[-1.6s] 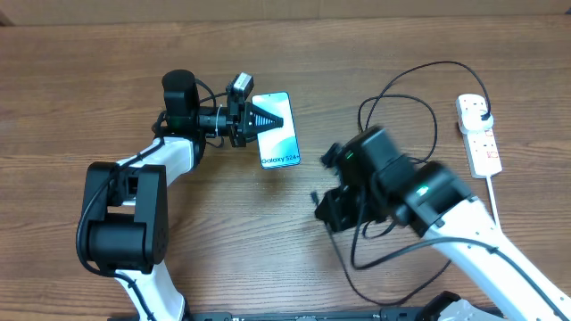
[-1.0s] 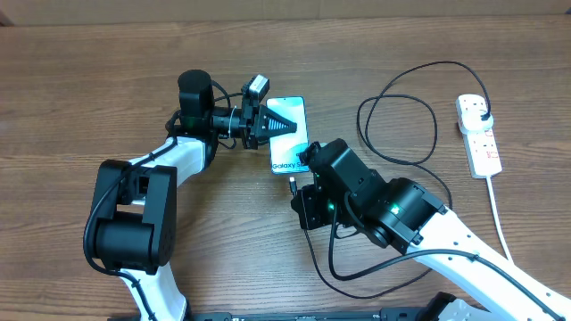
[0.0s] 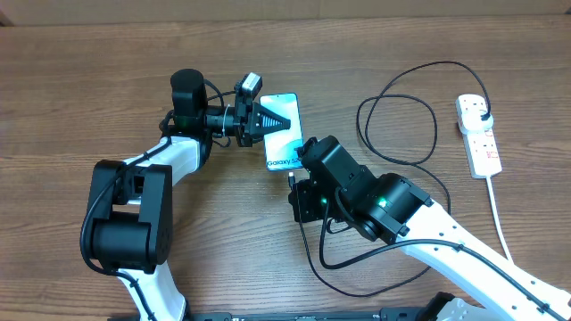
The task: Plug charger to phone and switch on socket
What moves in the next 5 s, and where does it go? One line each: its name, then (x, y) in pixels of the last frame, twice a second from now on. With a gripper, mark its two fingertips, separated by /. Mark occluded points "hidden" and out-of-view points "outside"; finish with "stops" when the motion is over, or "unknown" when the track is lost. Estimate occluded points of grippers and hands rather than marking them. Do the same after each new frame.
black charger cable plug: (292, 180) (292, 180) (292, 179) (291, 178) (292, 176) (291, 177) (290, 179) (289, 178) (285, 174) (279, 169) (279, 170)
robot's right gripper: (293, 198)/(293, 198) (293, 197)/(293, 197) (293, 197)/(293, 197) (293, 194)/(293, 194) (293, 190)/(293, 190) (289, 186)/(304, 184) (278, 193)/(301, 187) (283, 195)/(295, 193) (283, 188)/(283, 188) (274, 180)/(274, 180) (269, 181)/(271, 181)

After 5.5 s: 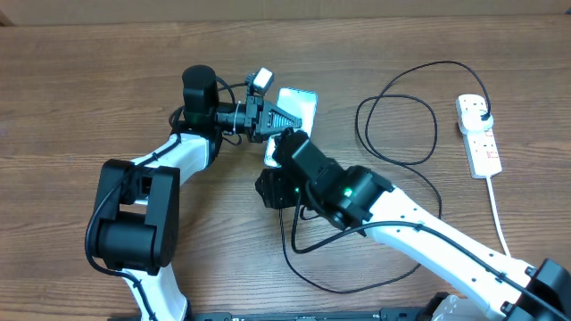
Galaxy smartphone: (291, 128) (294, 126) (294, 147) (294, 157) (294, 164) (294, 169) (291, 171) stops
black charger cable plug: (282, 172) (287, 172) (292, 189) (290, 198) (290, 204) (289, 208) (286, 208) stops
robot's left gripper: (301, 124)/(301, 124) (302, 121)/(302, 121) (299, 143)/(299, 143) (294, 149)/(294, 148) (298, 165)/(302, 163) (298, 165)/(311, 157) (294, 168)/(316, 152) (270, 161)/(302, 149) (259, 159)/(293, 153) (221, 136)/(263, 133) (146, 135)/(203, 130)
robot's right gripper: (260, 183)/(284, 180) (310, 196)/(358, 190) (336, 188)/(386, 184) (323, 182)/(372, 181) (320, 178)/(369, 181) (316, 170)/(364, 175) (312, 159)/(360, 164) (309, 161)/(356, 171) (335, 177)/(380, 195) (363, 168)/(404, 196) (419, 153)/(449, 193)

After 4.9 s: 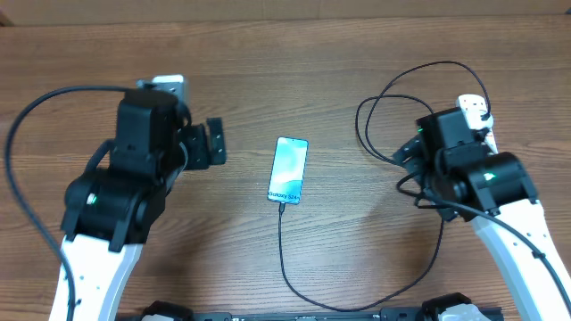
robot's left gripper: (161, 130)/(216, 127) (131, 138)/(189, 131) (134, 136)/(192, 130) (134, 136)/(191, 130) (134, 136)/(191, 130) (123, 140)/(183, 132) (113, 145)/(176, 135) (110, 148)/(173, 138) (47, 202)/(118, 182) outside/(65, 265) outside/(98, 303)
robot's right gripper: (407, 155)/(439, 193) (476, 158)/(484, 172) (492, 158)/(492, 158) (502, 138)/(502, 138) (491, 138)/(491, 138) (488, 134)/(488, 134) (487, 132)/(487, 132) (477, 138)/(477, 138) (524, 104)/(524, 104) outside outside

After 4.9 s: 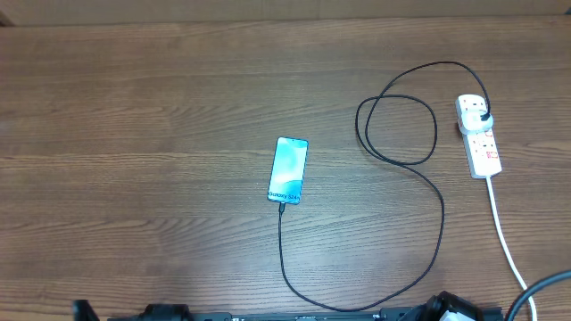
robot's left gripper: outside/(84, 296) outside outside outside outside outside outside outside outside outside outside
robot's right gripper: outside outside outside outside outside outside outside (501, 217)/(557, 204) (441, 170)/(479, 167) (434, 171)/(466, 184) (434, 171)/(466, 184)

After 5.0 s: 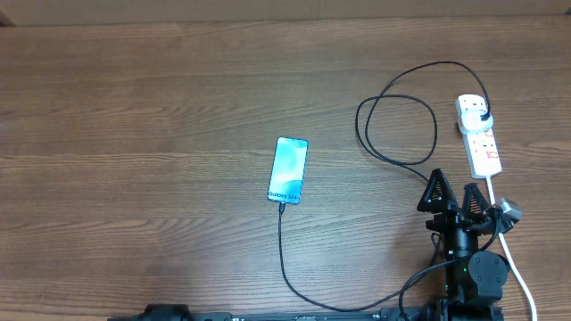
robot's left gripper: outside (36, 319)/(99, 295) (120, 202)/(170, 191) (151, 188)/(194, 182) (153, 191)/(197, 185) stops
robot's right gripper: (434, 171)/(466, 184) (435, 171)/(467, 184) (435, 171)/(467, 184) (435, 171)/(467, 184) (435, 171)/(467, 184) (435, 171)/(467, 184) (435, 171)/(467, 184) (425, 174)/(467, 181) stops

